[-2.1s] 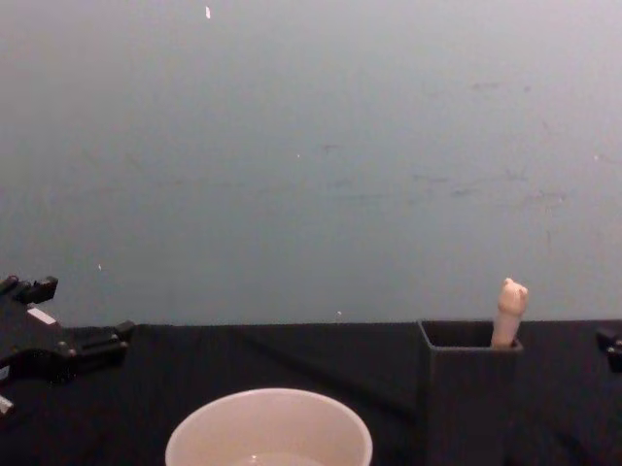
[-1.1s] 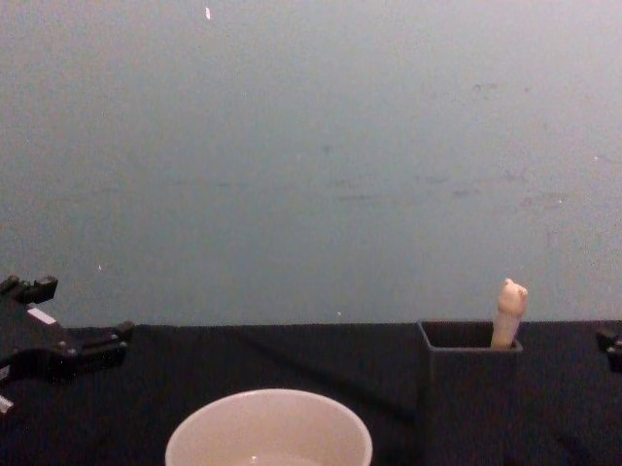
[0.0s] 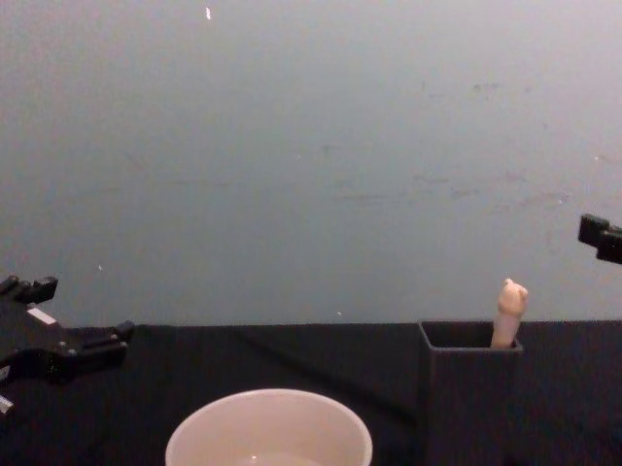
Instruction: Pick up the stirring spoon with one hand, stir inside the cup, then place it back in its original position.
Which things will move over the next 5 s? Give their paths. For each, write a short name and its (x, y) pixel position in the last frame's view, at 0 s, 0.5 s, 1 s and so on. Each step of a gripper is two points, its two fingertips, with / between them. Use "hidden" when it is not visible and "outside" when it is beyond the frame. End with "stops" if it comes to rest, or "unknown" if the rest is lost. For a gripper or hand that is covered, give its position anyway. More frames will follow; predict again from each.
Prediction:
metal spoon with beige bear handle: (494, 371) (494, 371) (494, 371) (494, 371) (494, 371) (494, 371) (494, 371) (495, 369) (495, 368) (498, 343) (509, 282)
robot's right gripper: (588, 228)/outside (532, 268)/(600, 234) (488, 308)/(555, 272) (471, 316)/(539, 283) (470, 320)/(538, 289) (470, 319)/(537, 288) (480, 312)/(524, 292) (498, 306)/(514, 299) (497, 306)/(513, 299) (502, 269)/(517, 263) (526, 198)/(541, 195)

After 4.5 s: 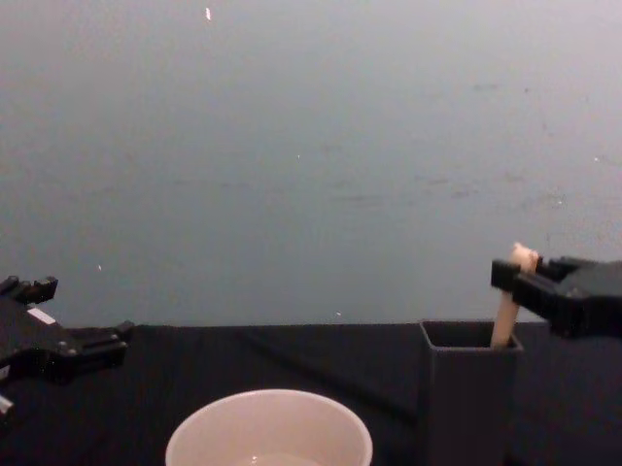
metal spoon with beige bear handle: (498, 343) (509, 282) (488, 249) (446, 236) (397, 281) (359, 343) (331, 391) (291, 426) (267, 426) (288, 411) (327, 398)
robot's right gripper: (502, 269)/(517, 263) (526, 198)/(541, 195) (537, 134)/(551, 134) (488, 113)/(502, 114) (409, 183)/(423, 181) (363, 268)/(377, 261) (330, 304)/(345, 296) (283, 340)/(298, 328) (243, 343)/(259, 331) (268, 320)/(283, 310) (324, 314)/(338, 305)

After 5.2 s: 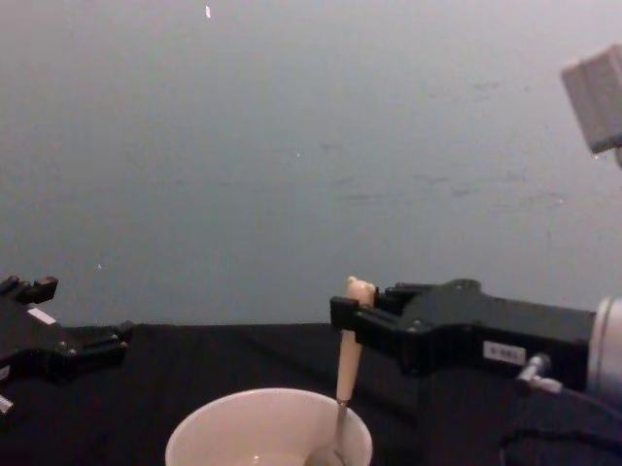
metal spoon with beige bear handle: (343, 392) (308, 401) (273, 409) (266, 399) (294, 388) (299, 392) (282, 400) (262, 390) (279, 388) (305, 389) (310, 401)
robot's right gripper: (340, 309)/(354, 300) (327, 312)/(341, 302) (271, 327)/(286, 316) (254, 320)/(269, 311) (288, 307)/(303, 299) (326, 306)/(340, 298) (291, 314)/(306, 305) (254, 303)/(270, 295) (273, 311)/(289, 304) (316, 318)/(330, 311) (324, 317)/(338, 309)

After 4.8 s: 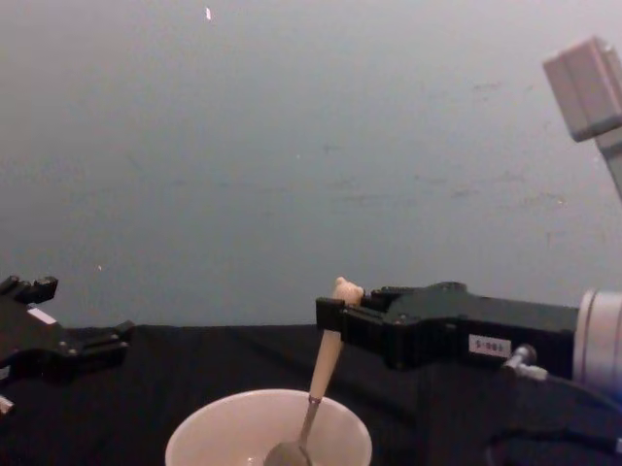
metal spoon with beige bear handle: (316, 390) (300, 408) (280, 392) (298, 385) (324, 397) (314, 404) (302, 370) (320, 321) (348, 286) (382, 261) (406, 244)
robot's right gripper: (326, 311)/(340, 303) (310, 326)/(324, 317) (278, 311)/(294, 304) (299, 307)/(314, 300) (335, 310)/(349, 302) (321, 334)/(335, 325) (311, 275)/(326, 269) (331, 230)/(346, 226) (366, 196)/(381, 194) (405, 175)/(419, 174) (431, 159)/(445, 159)

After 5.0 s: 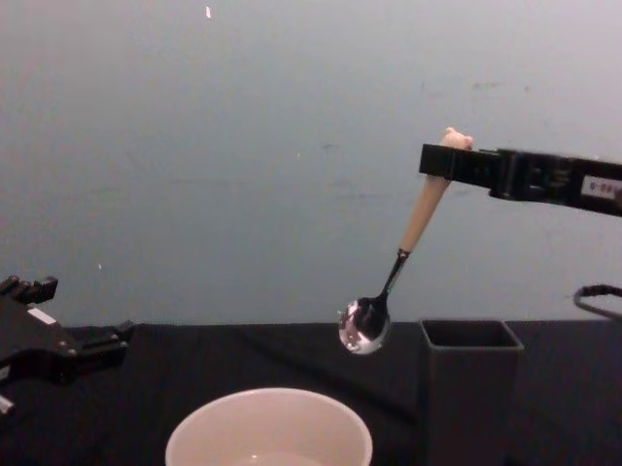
metal spoon with beige bear handle: (406, 244) (434, 217) (466, 207) (500, 204) (518, 226) (518, 264) (493, 320) (483, 360) (482, 367) stops
robot's right gripper: (431, 159)/(445, 159) (463, 134)/(477, 135) (497, 122)/(510, 124) (539, 112)/(551, 114) (560, 136)/(572, 137) (543, 183)/(555, 182) (507, 241)/(519, 238) (490, 290)/(502, 285) (490, 298)/(503, 293) stops

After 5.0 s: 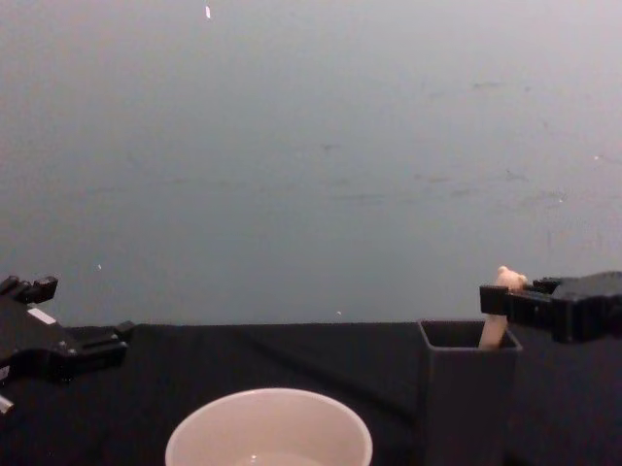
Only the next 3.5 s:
metal spoon with beige bear handle: (482, 366) (488, 367) (495, 369) stops
robot's right gripper: (490, 298)/(502, 292) (474, 303)/(510, 287) (467, 305)/(522, 282) (504, 212)/(570, 203) (578, 237)/outside (602, 358)/outside (600, 354)/outside (599, 351)/outside

